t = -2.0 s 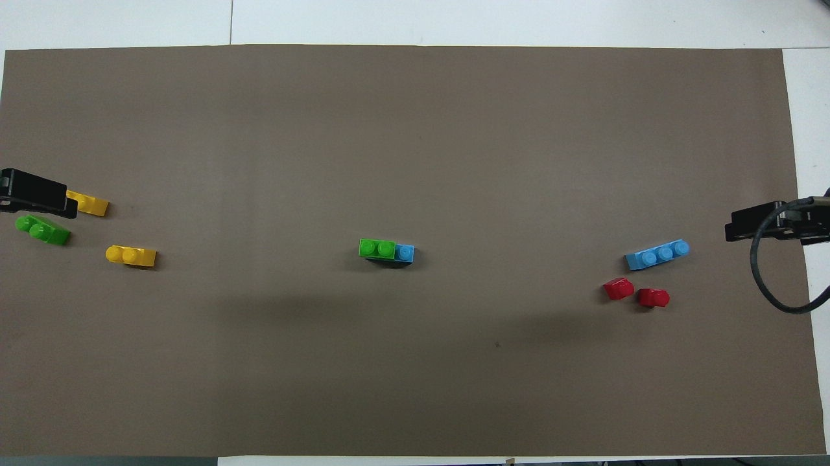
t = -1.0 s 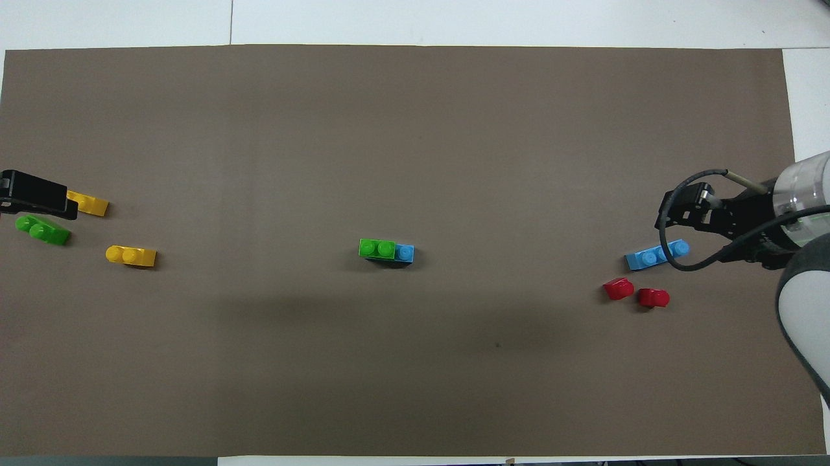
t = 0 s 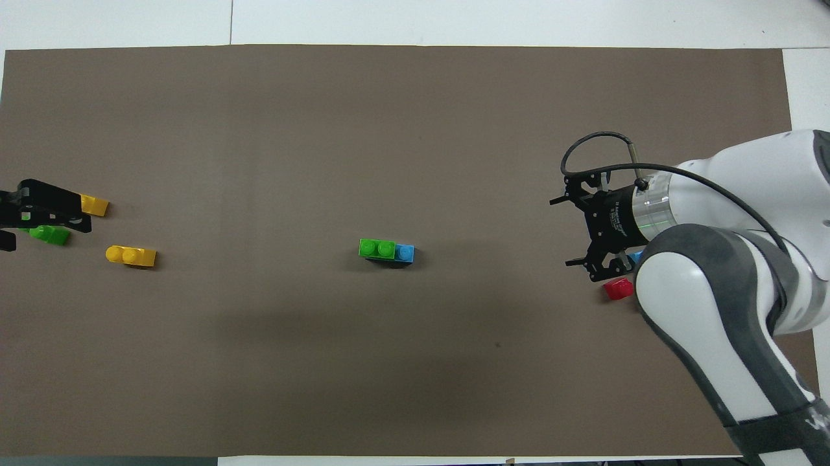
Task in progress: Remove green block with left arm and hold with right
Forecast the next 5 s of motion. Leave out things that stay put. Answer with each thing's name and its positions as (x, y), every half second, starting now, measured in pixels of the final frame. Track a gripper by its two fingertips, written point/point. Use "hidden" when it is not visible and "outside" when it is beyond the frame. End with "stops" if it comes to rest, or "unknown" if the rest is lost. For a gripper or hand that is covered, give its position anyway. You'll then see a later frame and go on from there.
robot's left gripper: (81, 223)/(10, 240) (139, 220)/(80, 263) (177, 223)/(139, 280) (215, 234)/(194, 296) (267, 242)/(263, 303) (321, 249)/(325, 306) (351, 235)/(362, 285) (355, 226)/(368, 274) (360, 219)/(371, 266) (358, 212)/(364, 260) (356, 212)/(361, 259)
robot's right gripper: (570, 259)/(555, 204) (544, 258)/(530, 205) (518, 264)/(508, 211) (493, 270)/(487, 218) (468, 272)/(466, 223) (452, 275)/(452, 228) (439, 276)/(439, 230) (420, 274)/(422, 228) (414, 272)/(416, 227) (407, 275)/(410, 229) (407, 277)/(408, 232)

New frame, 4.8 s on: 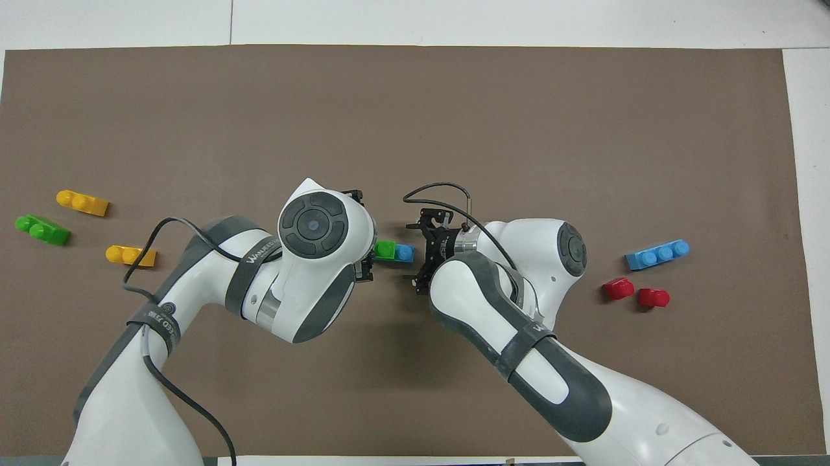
green block: (377, 249) (377, 249) (376, 249) (376, 247) (365, 238) (349, 225) (297, 210) (228, 202) (195, 201) (171, 200) (163, 201)
long blue block: (388, 255) (388, 255) (387, 253) (386, 251) (386, 248) (386, 244) (407, 231) (480, 210) (546, 211) (594, 214) (602, 216)
robot's left gripper: (354, 210)/(359, 258) (357, 213)/(362, 260) (358, 215)/(362, 262) (362, 224)/(365, 259) (364, 234)/(365, 251) (343, 219)/(346, 238) (287, 204)/(290, 224) (209, 191)/(208, 211) (177, 192)/(173, 210) (161, 186)/(156, 203) (152, 183)/(145, 199)
robot's right gripper: (406, 277)/(408, 232) (407, 273)/(409, 231) (403, 261)/(404, 245) (403, 260)/(404, 243) (405, 255)/(406, 238) (403, 254)/(404, 237) (410, 248)/(412, 231) (509, 214)/(507, 196) (584, 208)/(583, 190) (610, 222)/(608, 205) (617, 224)/(615, 208)

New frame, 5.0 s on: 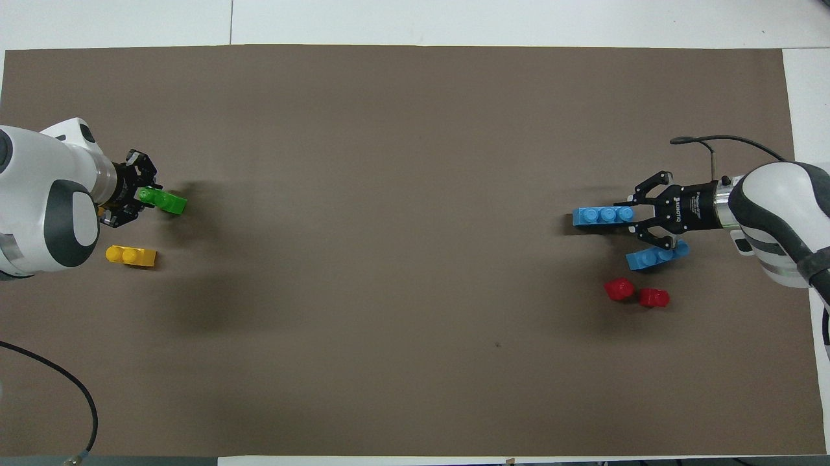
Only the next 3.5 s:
robot's left gripper: (151, 182)/(144, 198) (156, 181)/(148, 196) (162, 166)/(140, 204) (153, 161)/(122, 201) (138, 180)/(88, 208) (109, 207)/(46, 221) (83, 215)/(12, 223) (77, 221)/(5, 228)
robot's right gripper: (617, 225)/(616, 208) (618, 226)/(617, 210) (623, 234)/(620, 197) (660, 220)/(650, 169) (749, 224)/(710, 175) (826, 240)/(757, 218) (823, 240)/(751, 238) (814, 234)/(743, 233)

